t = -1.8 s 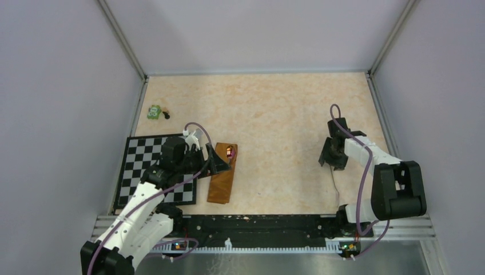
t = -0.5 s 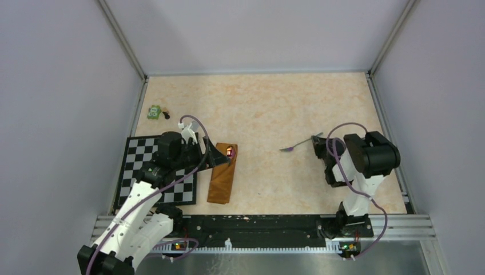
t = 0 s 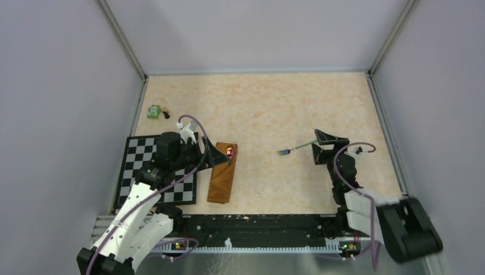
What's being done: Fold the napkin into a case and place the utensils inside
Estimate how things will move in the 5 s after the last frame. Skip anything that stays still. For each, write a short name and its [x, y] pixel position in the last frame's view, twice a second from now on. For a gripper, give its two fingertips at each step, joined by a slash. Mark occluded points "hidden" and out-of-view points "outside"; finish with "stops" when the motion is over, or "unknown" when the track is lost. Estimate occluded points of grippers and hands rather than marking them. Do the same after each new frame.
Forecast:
iridescent metal fork: [299, 147] [299, 147] [299, 147] [299, 147] [299, 147] [299, 145] [290, 147] [278, 146] [233, 149] [223, 140] [221, 137]
robot's left gripper: [217, 162]/[228, 158] [217, 161]/[229, 157] [217, 161]/[228, 158] [217, 161]/[228, 158] [216, 162]/[228, 159] [216, 162]/[227, 159] [215, 162]/[227, 159] [200, 175]/[215, 167] [200, 187]/[211, 179] [205, 194]/[210, 190] [206, 193]/[213, 188]
robot's right gripper: [317, 130]/[314, 143] [300, 134]/[320, 130] [296, 148]/[300, 134] [292, 149]/[292, 139] [290, 152]/[290, 146] [290, 151]/[289, 147] [290, 148]/[290, 148] [274, 133]/[274, 133] [233, 133]/[233, 133] [221, 129]/[221, 129] [224, 129]/[232, 130]

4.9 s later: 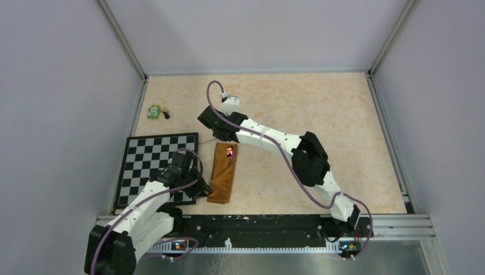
iridescent metal fork: [221, 137] [222, 137] [222, 137] [222, 137] [222, 137] [224, 130] [224, 123] [213, 139] [217, 146] [221, 150] [224, 154]
robot's left gripper: [207, 194]/[211, 190] [205, 165]/[219, 159] [209, 132]/[224, 136] [230, 124]/[236, 130] [233, 132]/[236, 136] [236, 130]/[236, 130] [235, 106]/[235, 106] [217, 124]/[217, 124] [222, 130]/[222, 130] [224, 133]/[224, 133] [229, 140]/[229, 140]
robot's right gripper: [223, 131]/[224, 131] [229, 127]/[241, 128] [274, 126]/[285, 127] [282, 147]/[291, 145] [287, 146]/[296, 144] [288, 148]/[297, 145] [288, 151]/[296, 149] [283, 152]/[290, 150] [281, 153]/[288, 151] stops

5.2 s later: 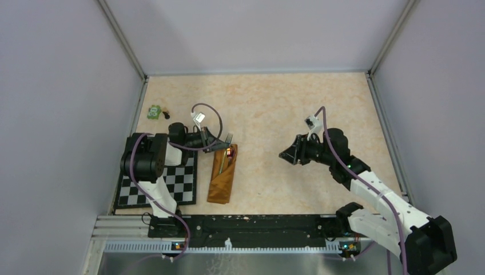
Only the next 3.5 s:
iridescent metal fork: [224, 157] [222, 166] [221, 169] [219, 171] [219, 172] [216, 172] stops
robot's left gripper: [229, 144]/[229, 144] [226, 153]/[226, 153] [225, 157]/[225, 157] [222, 157]/[222, 157] [222, 160]/[223, 159] [218, 160]/[221, 158] [207, 157]/[215, 154] [199, 147]/[212, 145]

